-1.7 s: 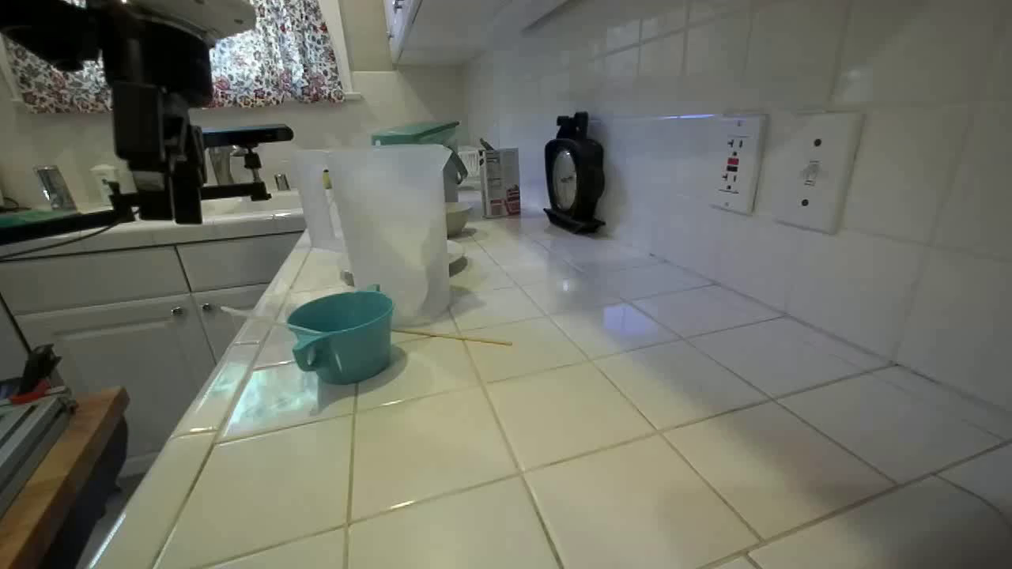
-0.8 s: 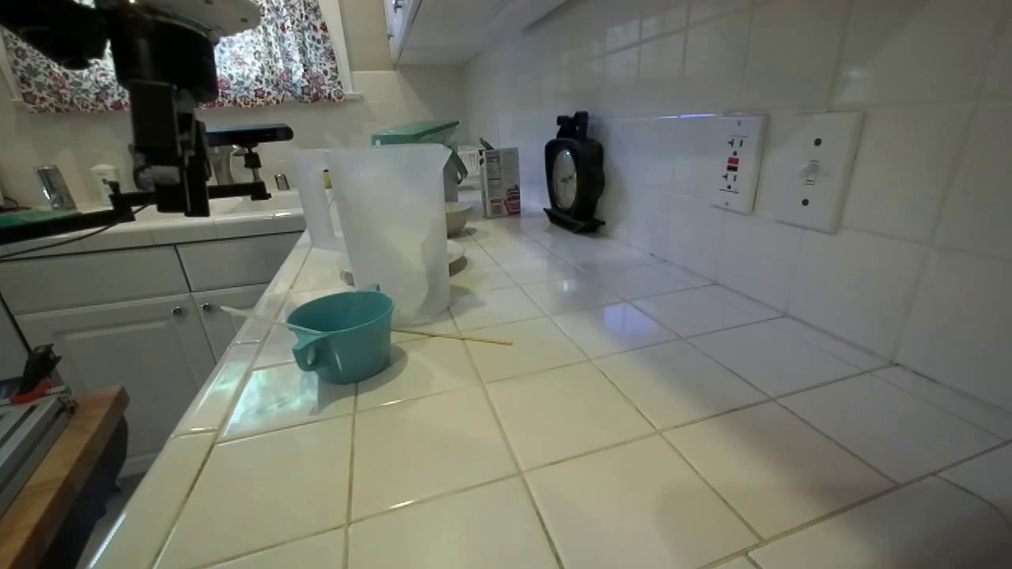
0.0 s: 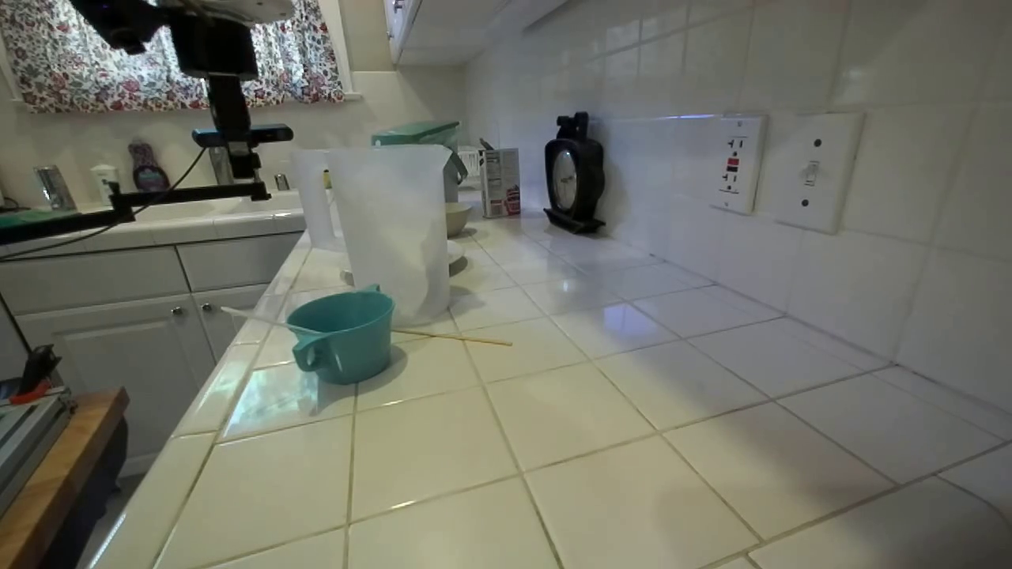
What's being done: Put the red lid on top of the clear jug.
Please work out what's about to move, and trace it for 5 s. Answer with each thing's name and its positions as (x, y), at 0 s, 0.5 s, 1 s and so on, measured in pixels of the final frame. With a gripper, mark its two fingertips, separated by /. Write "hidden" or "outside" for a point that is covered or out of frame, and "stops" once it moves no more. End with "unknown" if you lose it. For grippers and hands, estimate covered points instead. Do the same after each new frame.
gripper: (245, 177)/(245, 177) (284, 174)/(278, 172) (321, 176)/(315, 172) (367, 191)/(360, 182) (379, 205)/(371, 196) (389, 218)/(380, 207) (393, 226)/(385, 218) (394, 230)/(388, 224) (393, 229)/(389, 226) (395, 221)/(392, 218) (377, 158)/(374, 158)

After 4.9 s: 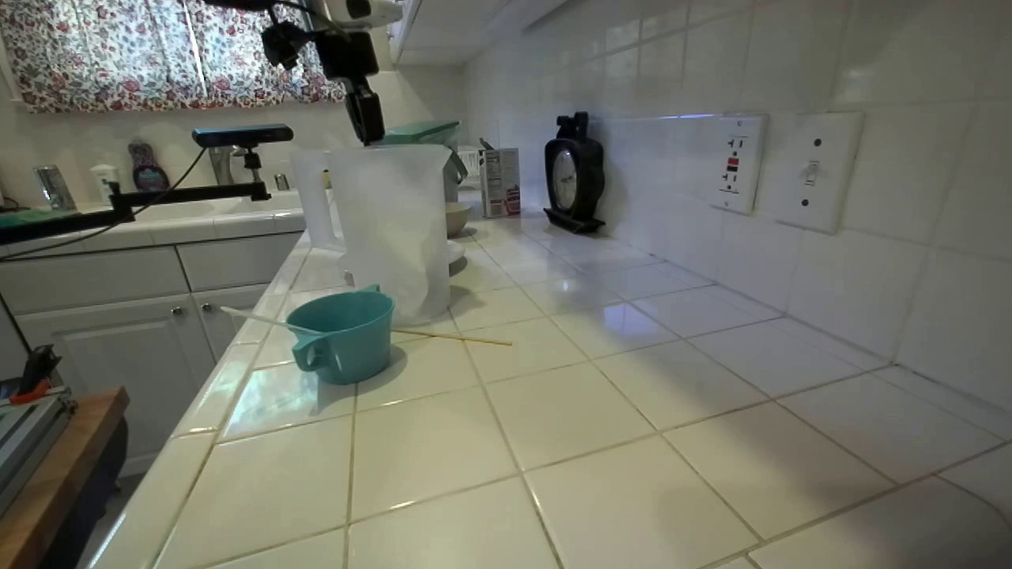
red lid: hidden hidden (340, 82) (342, 71) (353, 85) (366, 103) (379, 115) (378, 109) (376, 104) (371, 107) (369, 115)
gripper: (383, 168)/(379, 167) (344, 101)/(342, 103) (324, 55)/(324, 60) (326, 41)/(330, 46) (333, 55)/(339, 59) (348, 83)/(357, 86) (359, 90)/(369, 91) (361, 89)/(371, 90) (355, 79)/(365, 80) (351, 84)/(361, 85) (349, 91)/(359, 92)

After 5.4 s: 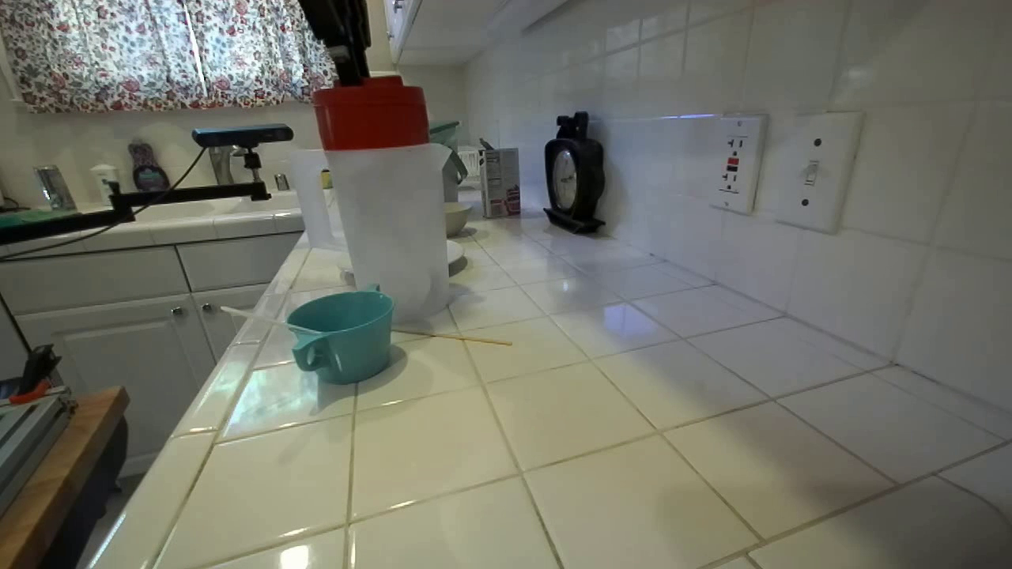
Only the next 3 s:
gripper: (351, 90)/(361, 91) (357, 96)/(367, 97) (361, 108)/(370, 108) (349, 92)/(370, 94) (262, 21)/(300, 41) (205, 1)/(252, 30) (205, 2)/(252, 30)

